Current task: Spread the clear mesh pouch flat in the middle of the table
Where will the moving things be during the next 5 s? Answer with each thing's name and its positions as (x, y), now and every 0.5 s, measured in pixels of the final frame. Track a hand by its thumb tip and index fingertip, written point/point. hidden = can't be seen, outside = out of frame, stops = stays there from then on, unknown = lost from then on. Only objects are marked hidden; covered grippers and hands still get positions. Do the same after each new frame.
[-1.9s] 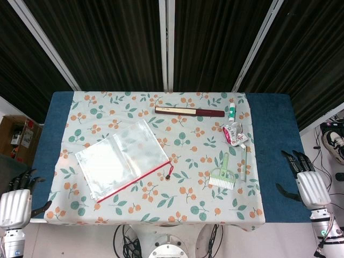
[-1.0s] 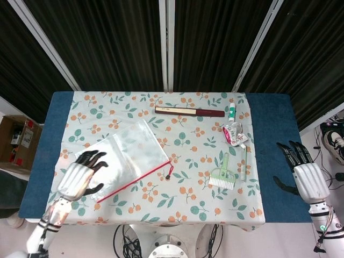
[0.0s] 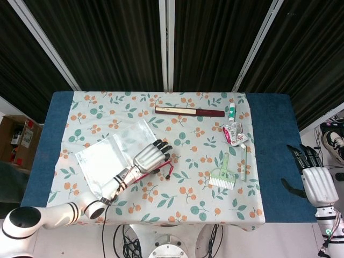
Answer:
clear mesh pouch with red zipper: (122, 159) (122, 159) (122, 159) (122, 159) (122, 159) (122, 159) (122, 159) (120, 158) (115, 159) (112, 160) (111, 160)
left robot hand: (159, 170)/(167, 160) (168, 173)/(179, 162) (171, 177)/(183, 162) (174, 172)/(183, 161) (175, 172)/(183, 162) (176, 173)/(182, 163) (175, 173)/(181, 162) (165, 165)/(169, 159) (147, 159)/(147, 155) (135, 162)/(135, 158) (130, 165)/(130, 161)
right robot hand: (281, 179)/(286, 145) (283, 179)/(289, 145) (284, 179)/(290, 145) (285, 179)/(291, 145) (286, 179)/(293, 146) (287, 180)/(295, 146) (287, 179)/(294, 145) (267, 172)/(268, 137) (223, 163)/(210, 132) (177, 157)/(160, 139) (148, 159)/(133, 146)

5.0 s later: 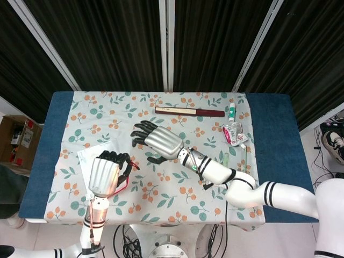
clear mesh pouch with red zipper: (111, 160) (112, 160) (113, 160) (114, 160) (114, 159) (116, 156) (124, 149) (131, 144) (137, 145) (145, 148) (153, 152)
left robot hand: (130, 165)/(130, 161) (127, 165)/(126, 161) (123, 164)/(122, 161) (121, 164)/(120, 161) (119, 164)/(118, 161) (115, 165)/(114, 162) (115, 167)/(114, 164) (114, 171)/(113, 168) (113, 173)/(112, 170) (111, 173)/(110, 170) (104, 172)/(103, 166)
right robot hand: (148, 159)/(133, 146) (139, 161)/(126, 151) (134, 161)/(125, 154) (133, 162)/(127, 157) (131, 161)/(128, 158) (130, 155)/(128, 153) (131, 149)/(130, 146) (137, 145)/(135, 143) (149, 149)/(148, 147) (166, 156)/(164, 153) (182, 157)/(179, 154)

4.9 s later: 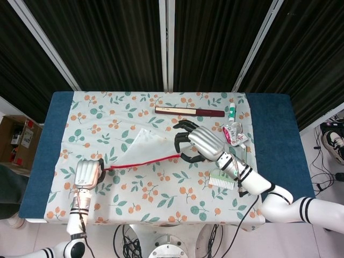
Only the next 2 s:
clear mesh pouch with red zipper: (152, 150) (156, 156) (163, 161) (168, 162) (168, 162)
left robot hand: (104, 171)/(103, 168) (104, 174)/(103, 155) (98, 172)/(93, 144) (76, 172)/(67, 143) (56, 178)/(48, 150)
right robot hand: (182, 155)/(178, 152) (185, 166)/(182, 164) (201, 179)/(194, 166) (232, 178)/(223, 147) (248, 162)/(245, 130)

